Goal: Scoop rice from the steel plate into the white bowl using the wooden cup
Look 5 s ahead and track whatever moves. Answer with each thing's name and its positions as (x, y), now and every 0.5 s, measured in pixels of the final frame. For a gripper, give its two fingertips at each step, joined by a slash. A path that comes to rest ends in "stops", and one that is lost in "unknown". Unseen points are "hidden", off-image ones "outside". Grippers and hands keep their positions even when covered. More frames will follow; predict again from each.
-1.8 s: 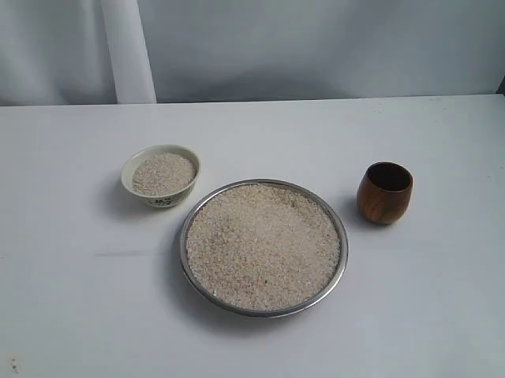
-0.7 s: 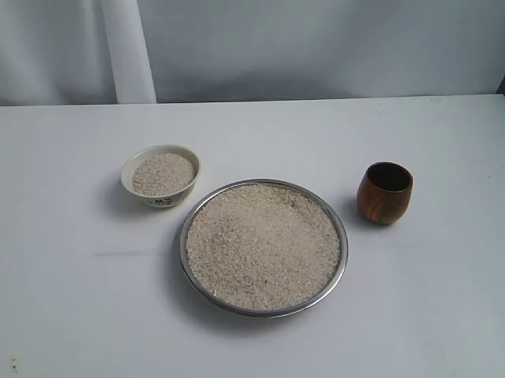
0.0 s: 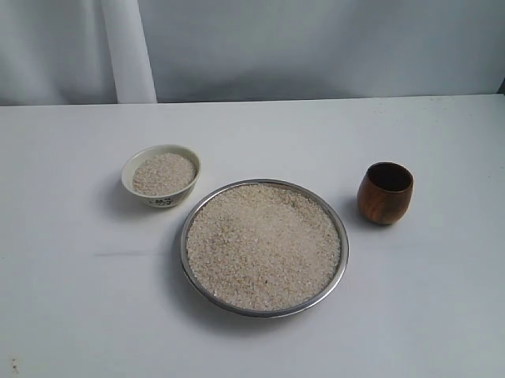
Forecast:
robot's right gripper: outside outside outside (503, 79)/(503, 79) (426, 126)/(426, 126) (373, 148)/(416, 127) (368, 154)/(424, 127) (364, 171)/(415, 134) (360, 199)/(408, 165) (365, 189)/(416, 155) (364, 201)/(414, 171)

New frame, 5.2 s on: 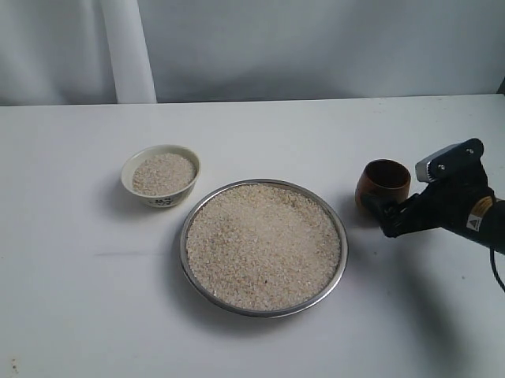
brown wooden cup: (383, 190) (383, 190) (383, 190) (383, 190) (383, 190) (383, 190) (383, 190) (387, 188) (381, 191) (372, 173) (328, 134)
robot's right gripper: (364, 198)/(415, 170) (358, 210)/(405, 181) (355, 211)/(402, 181) (355, 199)/(403, 172) (352, 201)/(399, 174) (342, 202)/(392, 174) (348, 198)/(400, 172) (353, 195)/(391, 176) (348, 198)/(385, 178) (352, 174)/(391, 146) (301, 153)/(325, 103)

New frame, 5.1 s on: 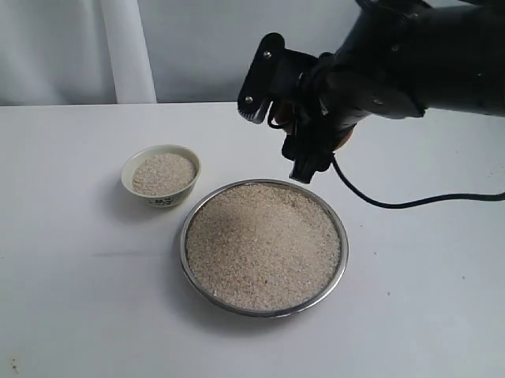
brown wooden cup: (320, 126) (320, 158) (304, 198) (295, 220) (286, 235) (278, 237) (269, 237) (262, 226) (263, 222) (258, 200) (241, 150)
steel plate of rice: (264, 247) (264, 247) (264, 247) (264, 247) (262, 247) (259, 247) (253, 247) (249, 247) stops
robot's right gripper: (301, 148)/(321, 94) (330, 182)/(324, 124) (328, 221)/(306, 172) (320, 240)/(298, 193) (305, 252)/(287, 203) (294, 253)/(281, 204) (274, 260)/(266, 209) (260, 256)/(263, 206) (250, 253)/(266, 205) (237, 234)/(259, 189) (222, 175)/(250, 131)

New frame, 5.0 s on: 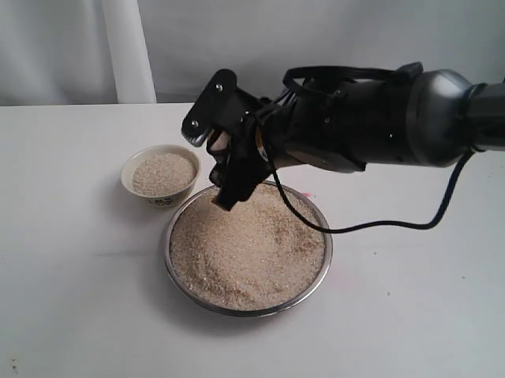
brown wooden cup: (241, 150) (216, 95) (181, 106) (170, 134) (178, 140) (182, 137) (184, 132) (181, 134) (178, 123) (174, 111) (170, 107)
robot's right gripper: (222, 175)/(250, 131) (205, 115)/(235, 70) (169, 129)/(190, 83) (162, 160)/(168, 113) (189, 155)/(181, 109) (193, 152)/(174, 110) (195, 144)/(171, 103) (195, 143)/(164, 108) (194, 125)/(159, 92) (194, 115)/(153, 85) (186, 106)/(143, 75)

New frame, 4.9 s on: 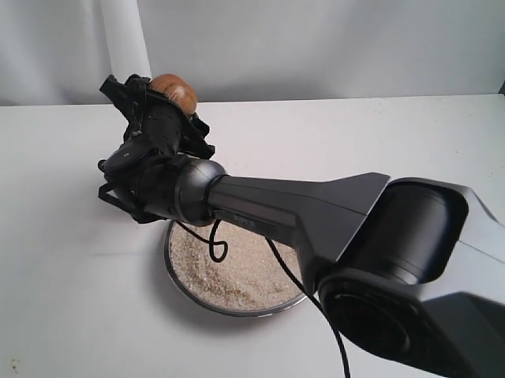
brown wooden cup: (170, 106) (171, 112) (184, 100) (231, 119) (271, 165) (278, 185) (278, 198) (277, 211) (263, 212) (254, 213) (252, 213)
robot's right gripper: (187, 110)/(144, 79) (186, 111)/(145, 78) (177, 129)/(172, 74) (234, 156)/(234, 104) (273, 200)/(268, 151) (298, 217)/(289, 170) (304, 228)/(293, 183) (295, 243)/(281, 198) (268, 248)/(259, 202) (253, 251)/(247, 205) (248, 251)/(249, 206)

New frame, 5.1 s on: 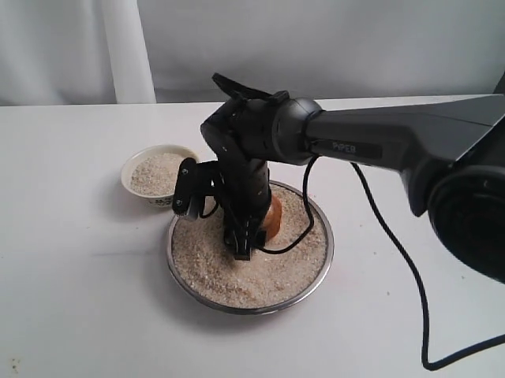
brown wooden cup: (252, 213) (259, 219) (264, 205) (256, 169) (191, 88) (178, 96) (177, 124) (183, 136) (185, 128) (187, 125) (181, 117)
robot's right gripper: (246, 250)/(249, 205) (246, 253)/(255, 208) (244, 236)/(261, 194) (233, 194)/(256, 154) (178, 122)/(209, 81) (136, 121)/(163, 79) (165, 143)/(175, 95) (186, 152)/(184, 105) (190, 143)/(174, 97) (197, 141)/(168, 101) (193, 125)/(158, 87)

